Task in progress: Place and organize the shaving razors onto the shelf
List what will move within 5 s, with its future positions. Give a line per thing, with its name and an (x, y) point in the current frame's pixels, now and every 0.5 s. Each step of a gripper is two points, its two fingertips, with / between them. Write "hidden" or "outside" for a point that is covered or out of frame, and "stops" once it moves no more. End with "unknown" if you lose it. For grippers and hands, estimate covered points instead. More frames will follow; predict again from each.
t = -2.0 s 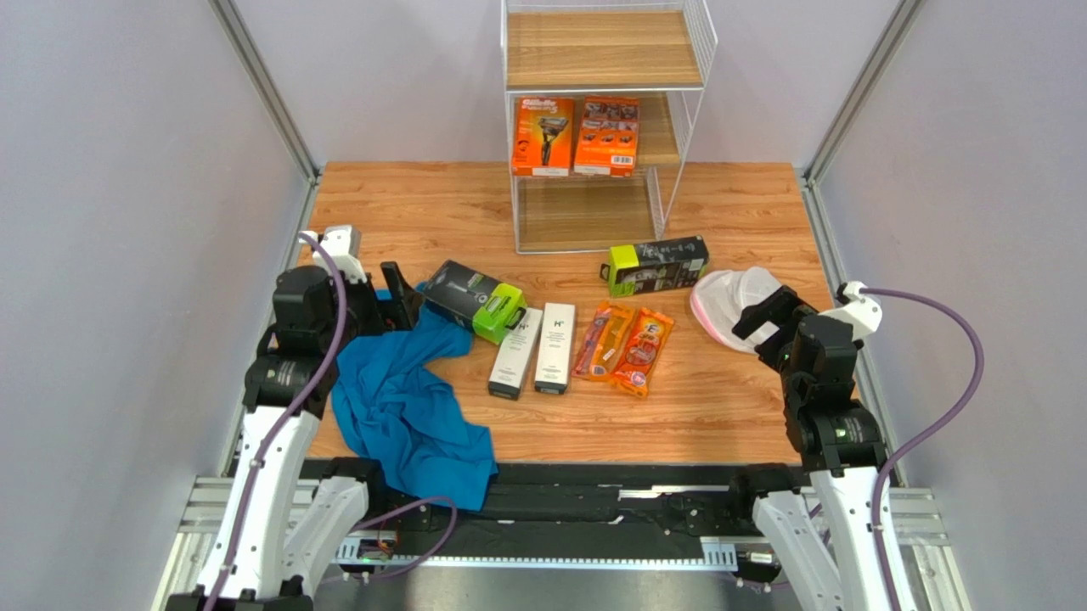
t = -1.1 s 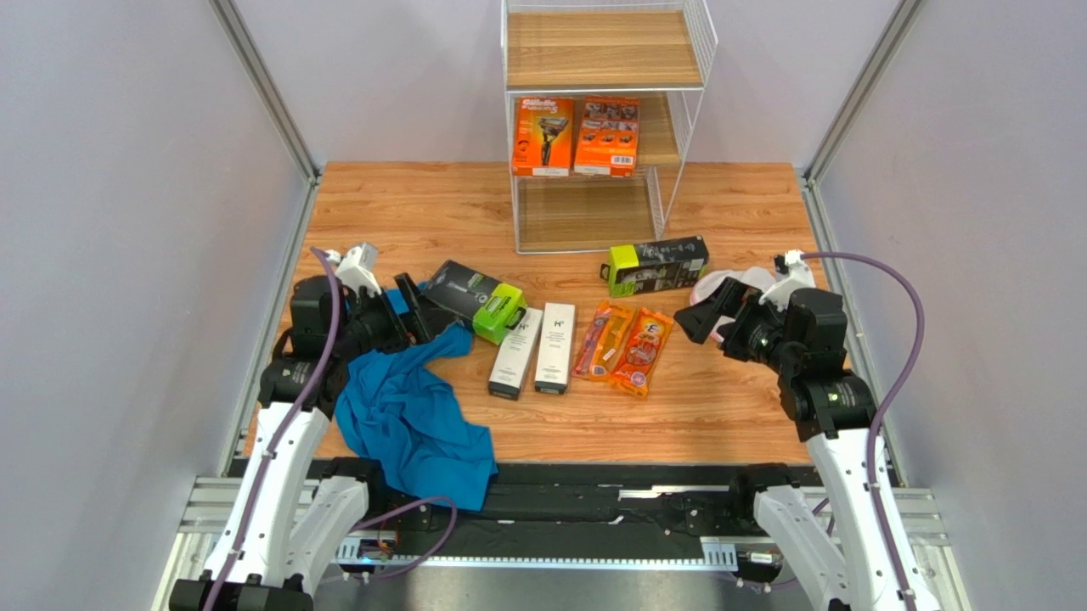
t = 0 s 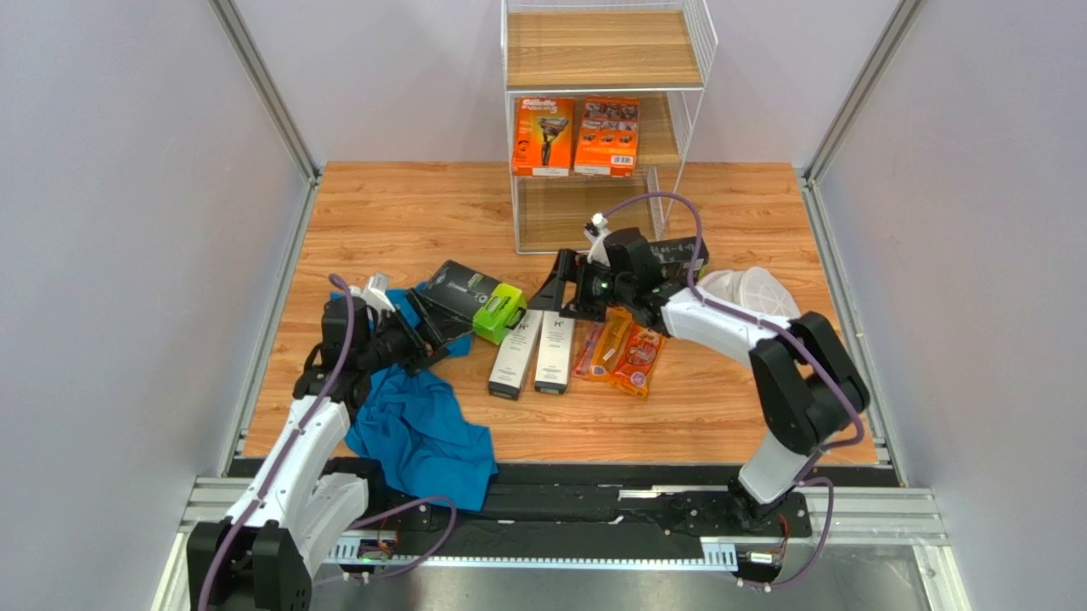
black and green razor box: (474, 300) (474, 300) (472, 300) (470, 299) (481, 302) (486, 307) (492, 313) (497, 303) (496, 282) stops
robot's left gripper: (447, 349)/(469, 326) (449, 351)/(471, 326) (449, 341)/(470, 317) (449, 341)/(470, 316) (460, 356)/(477, 327) (485, 350)/(494, 319) (503, 341)/(505, 313) (511, 328)/(511, 319) (502, 298)/(508, 291) (517, 322)/(524, 316) (513, 320)/(520, 316)
robot's right gripper: (528, 306)/(557, 313) (509, 305)/(526, 313) (512, 320)/(527, 328) (508, 320)/(513, 324) (517, 317)/(517, 317) (516, 325)/(516, 325) (516, 328)/(516, 328) (525, 343)/(526, 343) (531, 334)/(545, 344) stops

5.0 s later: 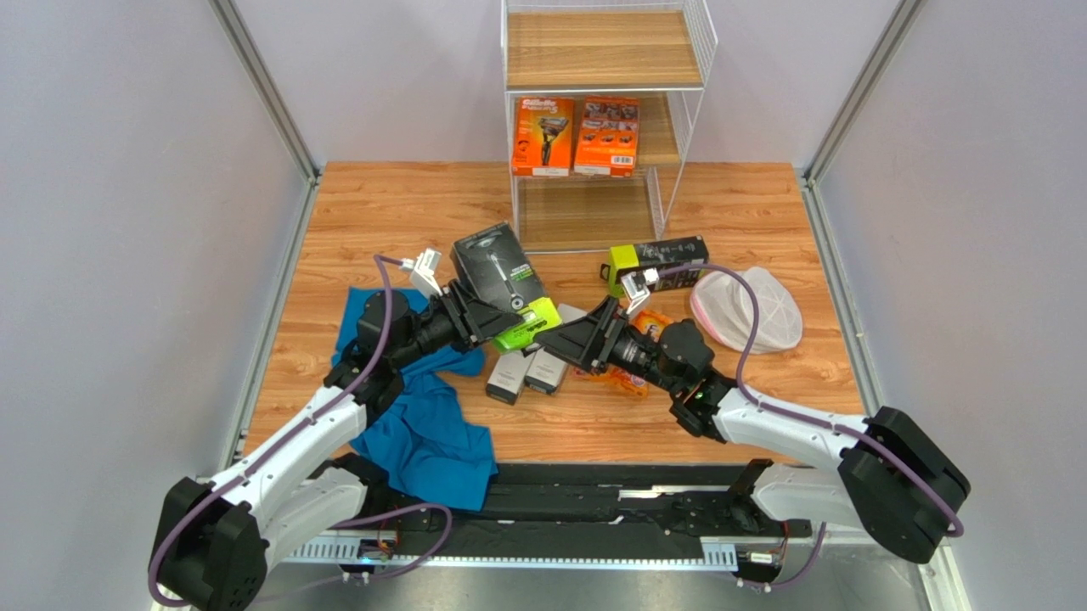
black and green razor box: (504, 285) (511, 285) (512, 285) (509, 286) (507, 292) (511, 299) (508, 297) (521, 311) (532, 309) (543, 205) (557, 115)
robot's left gripper: (513, 320)/(520, 316) (520, 321)/(526, 317) (522, 318)/(527, 313) (520, 322)/(525, 317) (519, 328)/(524, 323) (522, 334)/(526, 330) (520, 333)/(524, 328) (473, 326)/(501, 317) (412, 352)/(449, 334) (420, 362)/(457, 346) (424, 368)/(460, 352)
robot's right gripper: (534, 336)/(544, 345) (533, 334)/(541, 343) (536, 331)/(539, 336) (534, 330)/(536, 338) (534, 330)/(536, 339) (535, 328)/(540, 336) (530, 328)/(533, 333) (543, 338)/(549, 343) (552, 335)/(564, 340) (564, 235)/(578, 241) (574, 140)/(588, 151)

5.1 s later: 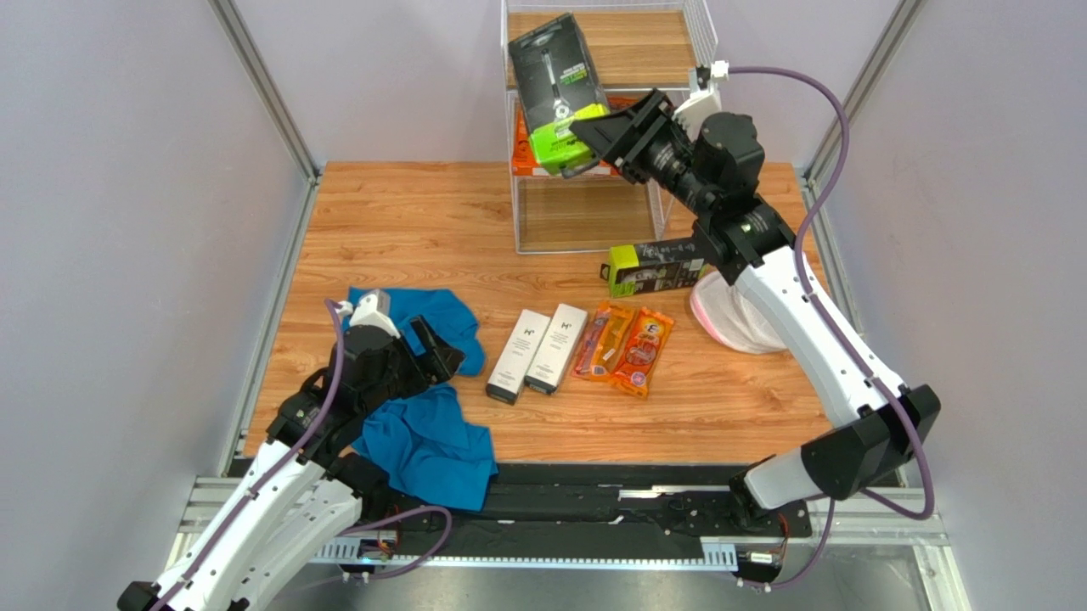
black and green razor box: (560, 95) (554, 48) (555, 30) (550, 29) (549, 30) (550, 37) stops
robot's left gripper: (425, 368)/(461, 353) (428, 371)/(463, 357) (428, 373)/(463, 359) (429, 373)/(464, 360) (430, 373)/(464, 360) (431, 374)/(464, 361) (432, 379)/(465, 366) (432, 380)/(465, 367) (445, 383)/(480, 375) (449, 374)/(484, 370) (450, 373)/(485, 369)
robot's right gripper: (576, 125)/(590, 137) (569, 69)/(582, 86) (566, 50)/(575, 70) (562, 49)/(570, 70) (555, 39)/(569, 74) (551, 56)/(566, 92) (558, 69)/(573, 104) (569, 134)/(586, 165) (612, 247)/(635, 272) (678, 251)/(701, 288) (684, 225)/(706, 266)

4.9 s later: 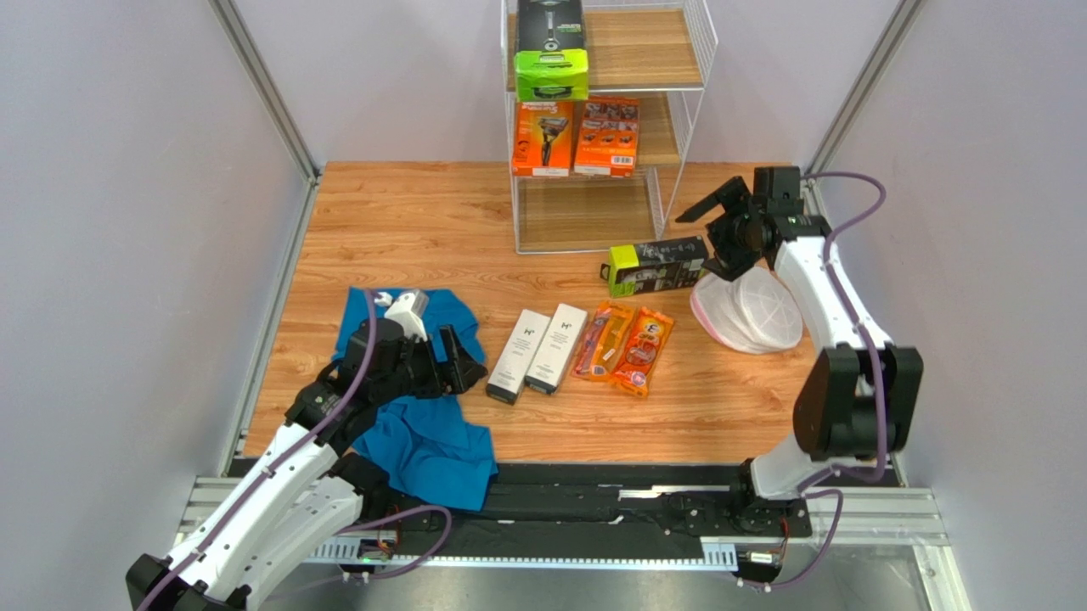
black and green razor box: (657, 266) (657, 266) (657, 266) (657, 266) (655, 266) (657, 284) (644, 277) (583, 336) (565, 385) (544, 404) (533, 407)
orange razor packet: (603, 343) (603, 343) (603, 343) (603, 343) (603, 343) (595, 364) stops
robot's left gripper: (450, 373)/(484, 369) (451, 375)/(485, 371) (451, 374)/(486, 370) (451, 375)/(485, 371) (449, 376)/(483, 373) (453, 376)/(486, 372) (475, 350)/(504, 352) (510, 346)/(527, 358) (528, 352)/(529, 371) (528, 362)/(521, 385) (528, 384)/(523, 396)
robot's right gripper: (681, 221)/(705, 262) (698, 226)/(717, 268) (686, 236)/(704, 276) (680, 237)/(698, 275) (676, 244)/(685, 266) (677, 261)/(689, 283) (668, 241)/(680, 256) (600, 295)/(610, 294) (581, 341)/(584, 334) (551, 359)/(552, 351) (530, 364)/(531, 354)

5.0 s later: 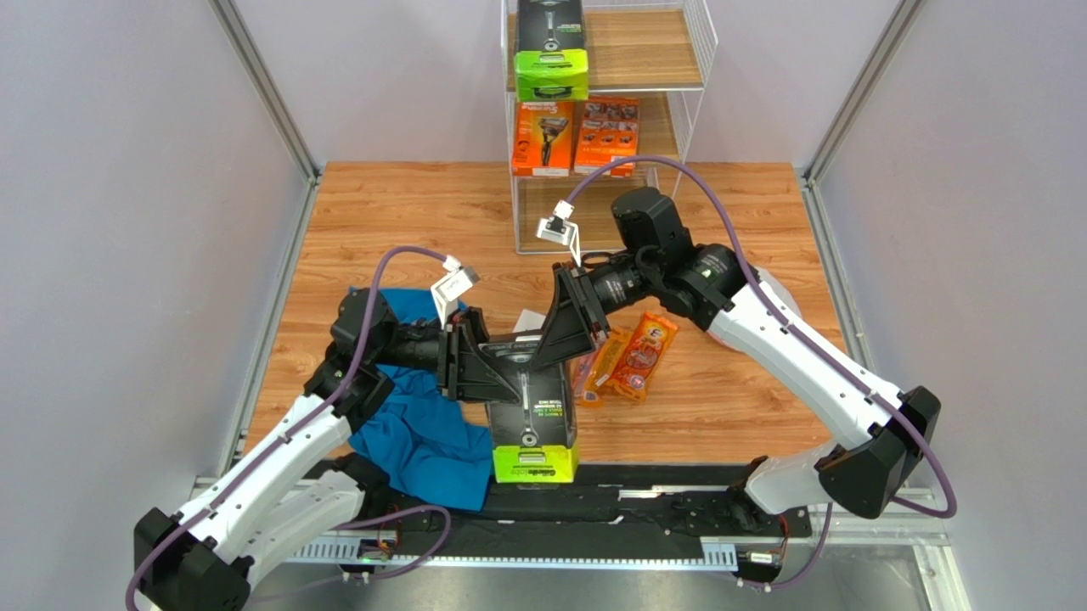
black and green razor box: (532, 407) (532, 409) (551, 362) (571, 322) (581, 310) (579, 307) (579, 311) (580, 318) (590, 302) (558, 199) (586, 55)
robot's left gripper: (527, 386)/(523, 396) (528, 386)/(524, 398) (539, 345)/(540, 355) (565, 302)/(564, 307) (573, 291)/(567, 296) (573, 290)/(568, 294) (575, 296)/(568, 304) (506, 285)/(533, 293) (423, 309)/(466, 298) (430, 332)/(474, 322) (434, 342)/(477, 334)
robot's right gripper: (530, 365)/(531, 354) (521, 354)/(536, 338) (585, 360)/(612, 347) (609, 371)/(623, 360) (606, 371)/(616, 363) (600, 368)/(605, 363) (599, 371)/(605, 366) (601, 376)/(609, 374) (609, 364)/(621, 365) (578, 255)/(592, 256) (609, 108)/(620, 118)

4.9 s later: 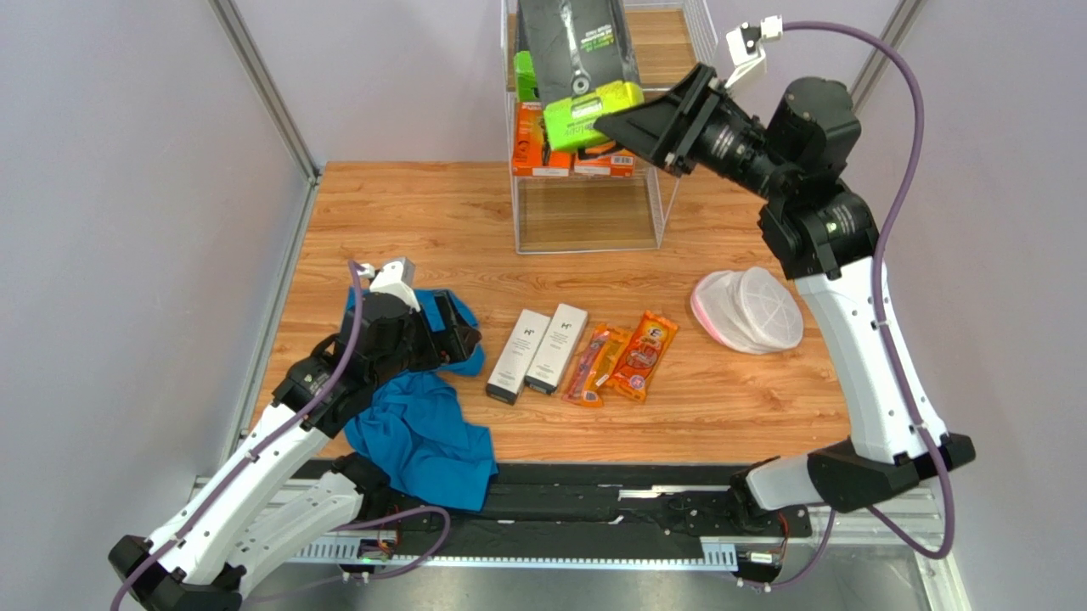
black and green razor box: (581, 59) (628, 22) (625, 24) (623, 30) (620, 34) (620, 37) (624, 37) stops
robot's left gripper: (433, 342)/(477, 333) (436, 351)/(480, 343) (439, 354)/(482, 348) (443, 357)/(484, 352) (444, 359)/(485, 354) (445, 361)/(485, 357) (445, 364)/(484, 361) (445, 366)/(485, 362) (446, 367)/(486, 364) (452, 365)/(493, 365) (480, 342)/(521, 346)
robot's right gripper: (603, 120)/(614, 129) (639, 55)/(646, 75) (636, 50)/(640, 72) (634, 57)/(638, 80) (631, 62)/(634, 85) (630, 65)/(634, 89) (630, 54)/(636, 91) (631, 82)/(638, 126) (650, 186)/(663, 218) (642, 289)/(661, 320) (643, 316)/(662, 345)

